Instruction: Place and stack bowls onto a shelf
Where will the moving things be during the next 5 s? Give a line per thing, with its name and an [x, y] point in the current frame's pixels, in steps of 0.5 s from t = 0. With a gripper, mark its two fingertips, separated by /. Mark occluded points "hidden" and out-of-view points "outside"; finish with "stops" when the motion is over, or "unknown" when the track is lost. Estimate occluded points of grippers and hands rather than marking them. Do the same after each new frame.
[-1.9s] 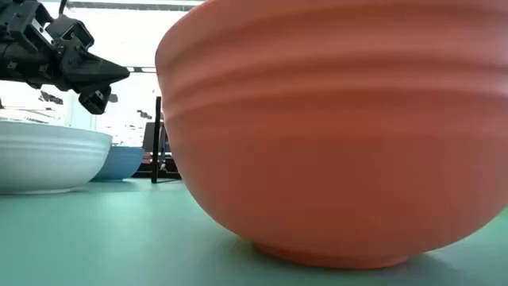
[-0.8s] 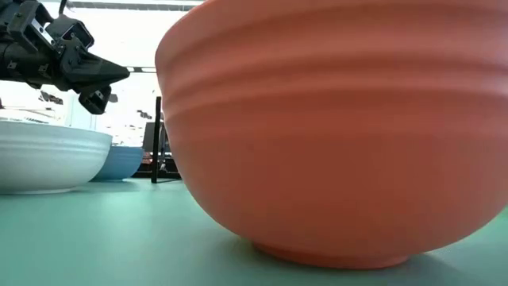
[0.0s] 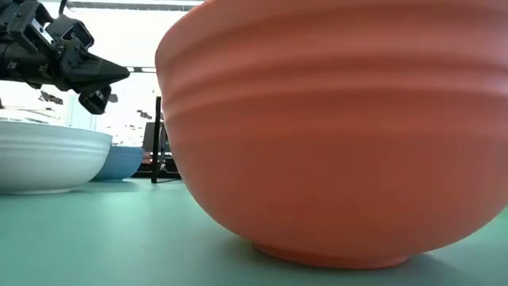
blue bowl: [110, 163] [110, 163] [110, 163] [110, 163] [110, 163] [110, 163] [110, 163] [110, 163] [106, 163] [89, 158] [143, 71]
robot's left gripper: [126, 74]/[126, 74] [135, 78]/[135, 78] [139, 98]/[139, 98] [150, 81]/[150, 81] [126, 91]/[136, 88] [117, 111]/[133, 108] [94, 118]/[110, 120] [63, 140]/[75, 145] [58, 154]/[64, 157] [58, 127]/[58, 127] [122, 63]/[122, 63]
robot's right gripper: [425, 68]/[423, 69] [425, 68]/[423, 69] [425, 60]/[423, 61] [391, 74]/[391, 76] [384, 68]/[384, 78] [366, 45]/[367, 61] [341, 47]/[344, 62] [329, 55]/[333, 69] [329, 52]/[333, 67] [329, 51]/[333, 67] [328, 45]/[331, 60]

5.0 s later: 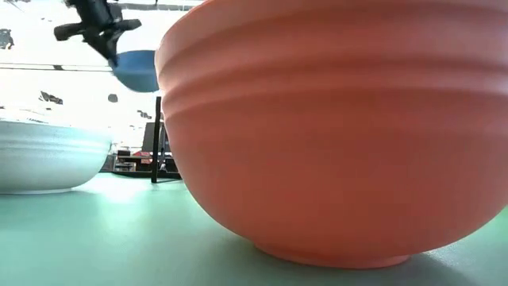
white bowl: [33, 156] [33, 156] [33, 156] [33, 156] [33, 156] [33, 156] [33, 156] [36, 155] [41, 153] [44, 150] [44, 144]
robot's left gripper: [122, 63]/[122, 63] [176, 76]/[176, 76] [190, 92]/[190, 92] [190, 98]/[190, 97] [186, 89]/[194, 87] [166, 43]/[176, 41] [137, 25]/[142, 19] [116, 16]/[117, 9] [90, 28]/[90, 21] stops
robot's right gripper: [328, 45]/[331, 60] [327, 43]/[330, 59] [328, 36]/[331, 53] [330, 36]/[333, 54] [331, 43]/[335, 60] [330, 49]/[333, 67] [280, 37]/[287, 55] [190, 54]/[202, 69] [122, 77]/[146, 100] [90, 144]/[120, 163] [113, 159]/[114, 160]

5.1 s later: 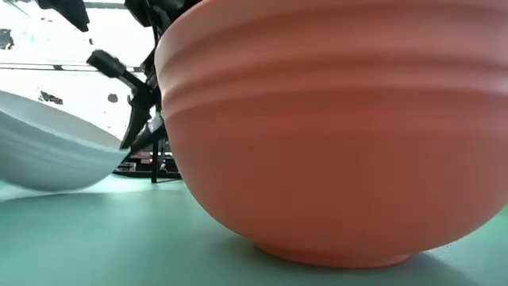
white bowl: [44, 143] [107, 87] [182, 43] [209, 38] hidden hidden hidden hidden hidden hidden hidden
robot's left gripper: [89, 29]/[89, 23] [91, 29]/[93, 23] [98, 30]/[100, 24] [98, 31]/[102, 24] [104, 36]/[112, 31] [108, 46]/[117, 42] [110, 46]/[119, 42] [109, 46]/[118, 42] [108, 45]/[116, 41] [107, 42]/[115, 37] [118, 34]/[126, 27]
robot's right gripper: [113, 150]/[116, 151] [181, 81]/[182, 82] [229, 41]/[230, 41] [236, 47]/[237, 47] [247, 66]/[248, 67] [240, 82]/[242, 83] [235, 78]/[242, 82] [236, 83]/[242, 87] [237, 80]/[243, 83] [246, 54]/[251, 59] [253, 31]/[259, 37]

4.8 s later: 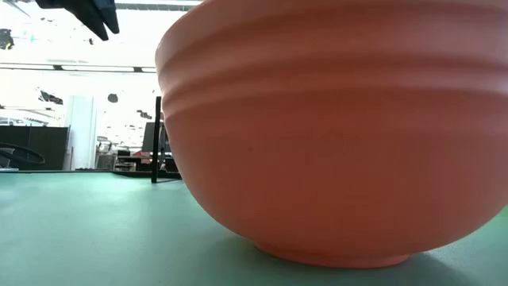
dark green bowl: hidden hidden hidden hidden hidden hidden hidden [14, 96] [110, 25] hidden hidden
robot's left gripper: [111, 37]/[119, 31] [126, 29]/[133, 21] [133, 37]/[139, 29] [135, 49]/[134, 37] outside outside outside [24, 101]/[24, 101] [144, 38]/[144, 38] [208, 35]/[208, 35] [224, 53]/[224, 53]
robot's right gripper: [248, 50]/[254, 55] [261, 42]/[267, 47] [264, 12]/[270, 21] [327, 34]/[334, 44] [343, 43]/[352, 58] [333, 61]/[352, 86] [330, 41]/[345, 63] [355, 37]/[367, 57] [343, 31]/[357, 56] [356, 34]/[367, 55] [368, 33]/[377, 52]

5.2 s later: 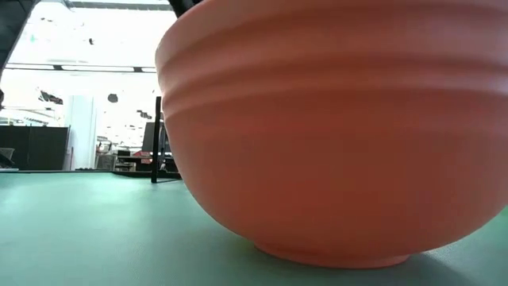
robot's left gripper: [212, 69]/[212, 69] [196, 77]/[198, 76] [185, 82]/[193, 80] [186, 93]/[193, 91] [192, 76]/[200, 74] [192, 89]/[199, 88] [207, 34]/[213, 29] outside outside [140, 17]/outside [88, 61]/[74, 39]
robot's right gripper: [378, 39]/[387, 57] [371, 46]/[382, 63] [360, 36]/[371, 55] [355, 36]/[367, 56] [354, 41]/[366, 60] [353, 41]/[366, 60] [328, 26]/[342, 49] [252, 29]/[272, 59] [204, 29]/[235, 65] [197, 51]/[224, 80] [201, 27]/[233, 68]

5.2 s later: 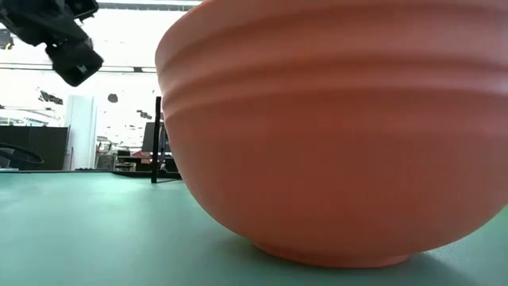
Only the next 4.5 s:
red bowl: [344, 118] [344, 118] [284, 97] [243, 68] [202, 38] [212, 51] [213, 58] [209, 49] [208, 30] [212, 22]
robot's left gripper: [101, 58]/[88, 39] [119, 59]/[108, 41] [124, 58]/[114, 39] [133, 63]/[127, 47] [151, 54]/[145, 32] [169, 58]/[164, 34] [187, 84]/[187, 69] [201, 67]/[201, 66] [205, 52]/[205, 52] [206, 19]/[206, 18]
robot's right gripper: [302, 93]/[333, 117] [329, 147]/[359, 160] [340, 187]/[344, 188] [304, 132]/[305, 133] [251, 87]/[253, 88] [260, 94]/[261, 95] [262, 95]/[263, 96] [255, 69]/[264, 75] outside/[261, 3] outside

